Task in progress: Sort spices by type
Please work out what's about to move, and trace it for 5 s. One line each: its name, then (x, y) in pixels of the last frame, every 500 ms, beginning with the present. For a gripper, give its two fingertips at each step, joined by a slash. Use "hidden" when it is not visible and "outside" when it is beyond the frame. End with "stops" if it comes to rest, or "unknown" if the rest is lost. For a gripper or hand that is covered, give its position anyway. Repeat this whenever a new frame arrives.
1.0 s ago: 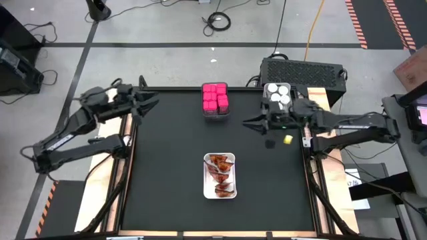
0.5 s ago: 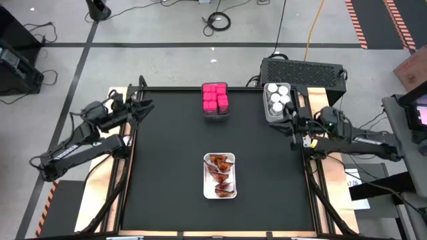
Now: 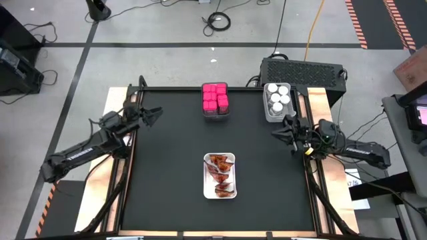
left gripper: (161, 107)/(163, 111) (162, 110)/(165, 115) (163, 112)/(167, 118) stops

